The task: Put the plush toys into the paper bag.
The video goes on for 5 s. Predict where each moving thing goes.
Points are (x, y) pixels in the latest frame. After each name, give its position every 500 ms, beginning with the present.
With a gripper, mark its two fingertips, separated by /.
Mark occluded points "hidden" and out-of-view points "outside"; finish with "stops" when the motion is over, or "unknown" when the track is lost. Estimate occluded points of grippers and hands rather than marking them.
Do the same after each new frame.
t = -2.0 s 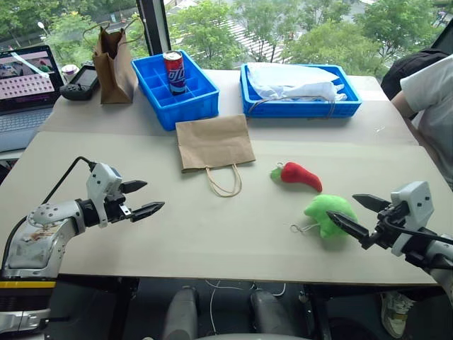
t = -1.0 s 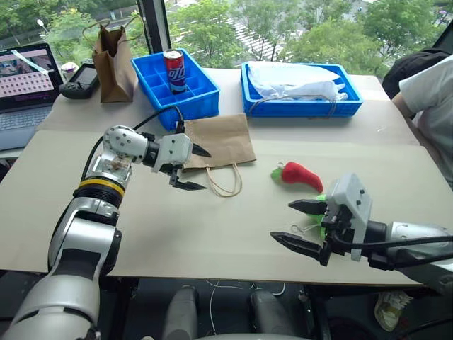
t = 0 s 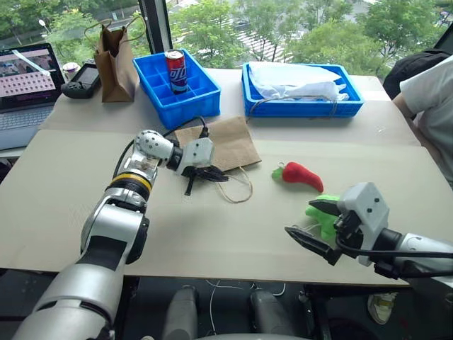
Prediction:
brown paper bag: (219, 147) (238, 185) (243, 188) (241, 194) (239, 193) (240, 181) (237, 178) (234, 181) (238, 179) (241, 179) (243, 176)
green plush toy: (331, 215) (331, 215) (331, 215) (331, 215) (331, 215) (331, 215) (331, 215) (332, 216) (335, 218) (327, 214) (310, 187)
left gripper: (228, 176)/(229, 179) (252, 178)/(253, 181) (261, 177)/(262, 179) (270, 170)/(271, 172) (277, 147)/(277, 149) (288, 115)/(288, 117) (279, 109)/(279, 111) (260, 128)/(260, 130) (264, 137)/(264, 138) (275, 139)/(275, 140) (279, 121)/(279, 123)
right gripper: (308, 203)/(285, 228) (297, 215)/(279, 230) (264, 205)/(261, 207) (248, 203)/(245, 206) (239, 201)/(235, 206) (243, 204)/(236, 210) (249, 200)/(241, 207) (282, 186)/(268, 194) (372, 173)/(340, 185) (346, 207)/(328, 216) (325, 182)/(315, 188)

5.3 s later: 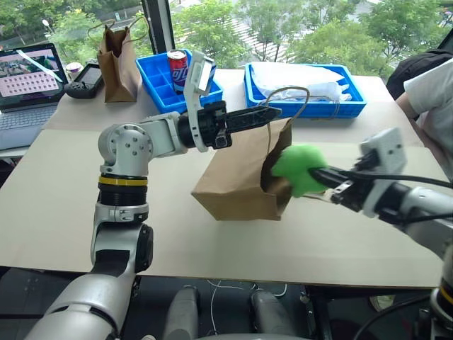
brown paper bag: (245, 174) (237, 172) (237, 174) (235, 175) (233, 175) (235, 174) (236, 176) (235, 175) (233, 174) (231, 174) (226, 161)
green plush toy: (300, 170) (264, 180) (252, 184) (249, 186) (247, 187) (248, 182) (251, 183) (249, 184) (247, 185) (244, 184) (234, 169)
red chili pepper plush toy: hidden (297, 176) (297, 176) (297, 176) (294, 170) (335, 161) (252, 186) (244, 190) (237, 193) (230, 192) (220, 180)
left gripper: (282, 110)/(282, 112) (279, 116)/(279, 119) (267, 127)/(267, 129) (260, 135)/(260, 137) (259, 137)/(259, 138) (263, 127)/(263, 129) (265, 127)/(265, 129) (265, 128)/(265, 130) (264, 130)/(264, 132) (259, 128)/(259, 130) (250, 115)/(250, 117)
right gripper: (313, 166)/(308, 171) (260, 176)/(255, 180) (281, 173)/(264, 181) (311, 171)/(291, 182) (302, 174)/(295, 178) (351, 170)/(346, 176) (263, 188)/(259, 192) (284, 198)/(272, 202) (304, 208)/(286, 211) (294, 216)/(283, 219) (281, 188)/(277, 190)

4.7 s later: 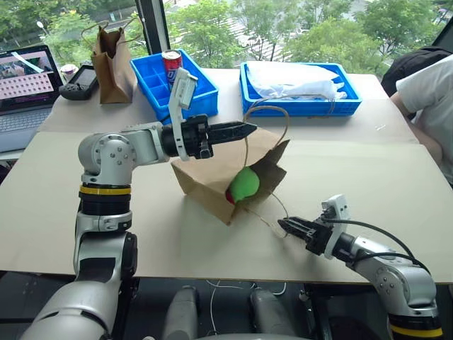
brown paper bag: (229, 174) (224, 153) (248, 164) (253, 170) (258, 170) (258, 170) (258, 170) (258, 170) (259, 171) (256, 167) (256, 168)
green plush toy: (242, 183) (229, 160) hidden hidden hidden hidden hidden hidden hidden hidden hidden
red chili pepper plush toy: (228, 191) (214, 173) hidden hidden hidden hidden hidden hidden (247, 172) hidden hidden
left gripper: (257, 126)/(257, 128) (246, 107)/(246, 109) (238, 88)/(238, 90) (243, 102)/(243, 104) (181, 99)/(190, 115) (187, 130)/(193, 156) (197, 135)/(204, 159) (206, 132)/(209, 157) (215, 142)/(213, 164) (211, 143)/(211, 164) (216, 146)/(218, 166)
right gripper: (282, 218)/(277, 221) (280, 168)/(277, 170) (292, 123)/(287, 125) (287, 144)/(283, 147) (350, 136)/(344, 140) (319, 191)/(312, 197) (292, 201)/(289, 204) (268, 200)/(265, 203) (240, 187)/(237, 190) (232, 172)/(229, 174) (229, 167)/(227, 169)

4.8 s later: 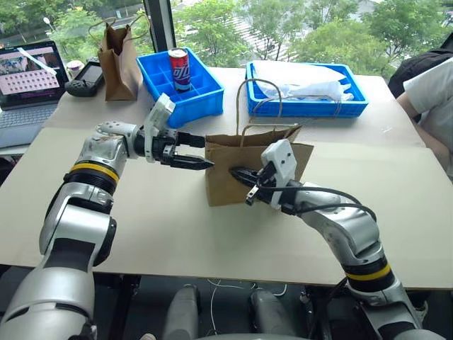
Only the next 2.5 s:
brown paper bag: (256, 167) (257, 169) (263, 170) (262, 196) (258, 208) (255, 207)
left gripper: (213, 144)/(214, 164) (222, 149)/(224, 168) (227, 151)/(228, 156) (225, 172)/(226, 175) (219, 181)/(219, 189) (185, 161)/(185, 179)
right gripper: (231, 169)/(229, 171) (226, 164)/(224, 166) (258, 190)/(256, 192) (313, 208)/(310, 210) (335, 210)/(332, 212) (343, 211)/(340, 212)

